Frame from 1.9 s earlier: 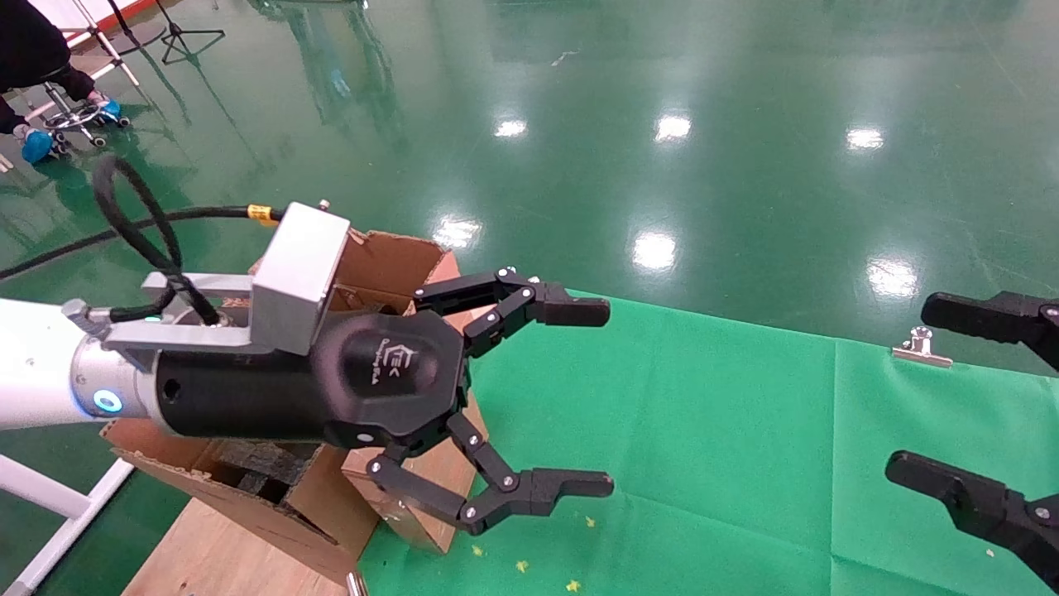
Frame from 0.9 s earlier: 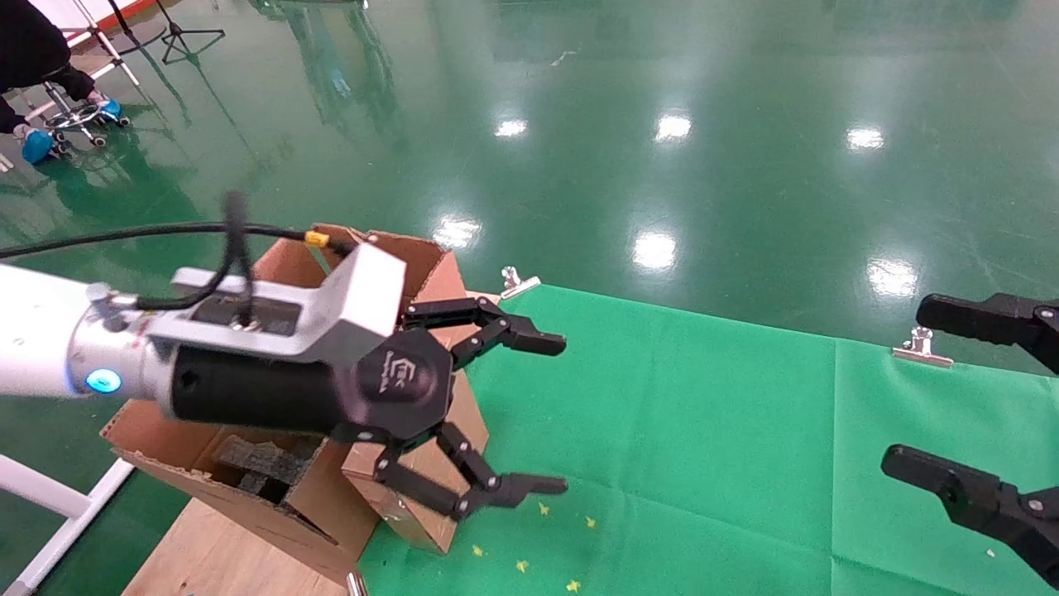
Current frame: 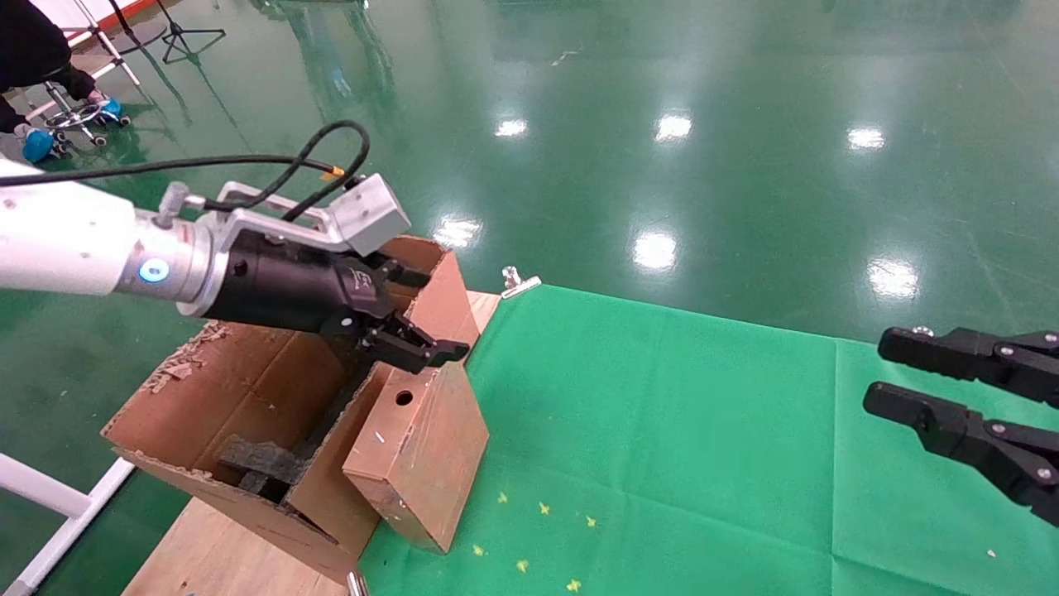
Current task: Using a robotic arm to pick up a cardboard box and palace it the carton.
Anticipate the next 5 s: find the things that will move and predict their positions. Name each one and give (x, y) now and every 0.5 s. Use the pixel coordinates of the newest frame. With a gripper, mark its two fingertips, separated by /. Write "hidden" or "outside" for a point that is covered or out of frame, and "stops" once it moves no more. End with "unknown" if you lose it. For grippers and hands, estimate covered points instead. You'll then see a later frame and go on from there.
small cardboard box: (417, 444) (417, 444) (417, 444) (417, 444) (417, 444) (419, 446) (419, 363) (300, 314) (221, 325) (243, 364) (254, 384)
robot's left gripper: (469, 370)/(447, 304) (457, 390)/(421, 343) (443, 417)/(405, 373) (445, 418)/(406, 375) (445, 418)/(407, 376) (444, 416)/(414, 382) (445, 347)/(430, 328) (315, 198)/(302, 184) (240, 280)/(229, 269) (253, 334)/(241, 325) (263, 369)/(252, 360)

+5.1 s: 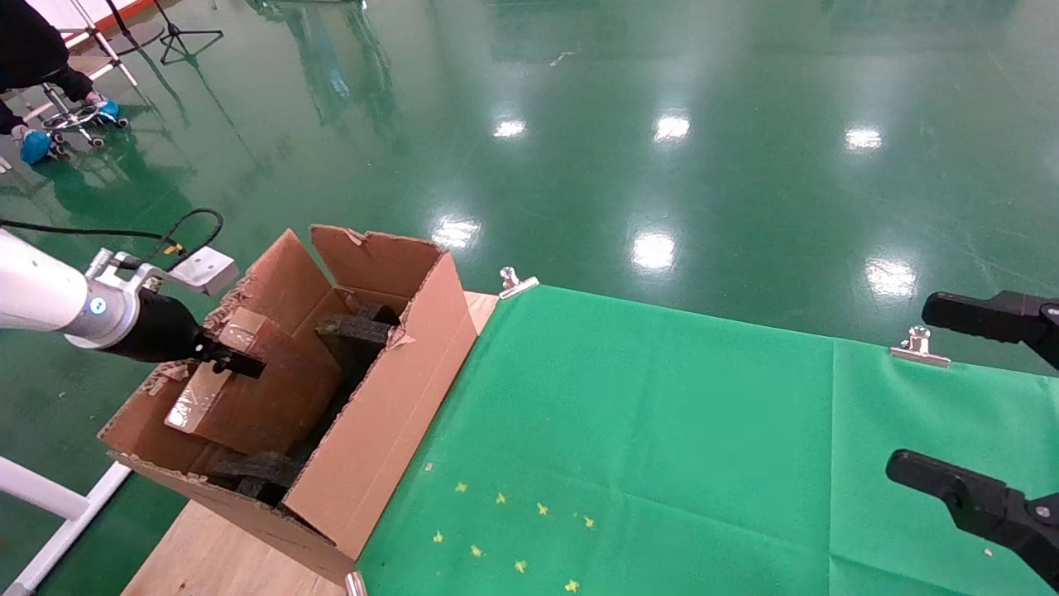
small cardboard box: (255, 386) (303, 411) (309, 418) (309, 419) (309, 419) (309, 419) (309, 419) (309, 419) hidden hidden hidden
robot's left gripper: (263, 370)/(252, 361) (266, 372)/(246, 358) (292, 323)/(260, 297) (307, 289)/(270, 256) (363, 284)/(329, 246) (456, 293)/(430, 244) (535, 339)/(517, 266) (594, 457)/(592, 332) (609, 570)/(620, 393) (607, 544)/(614, 379) (606, 535)/(613, 374)

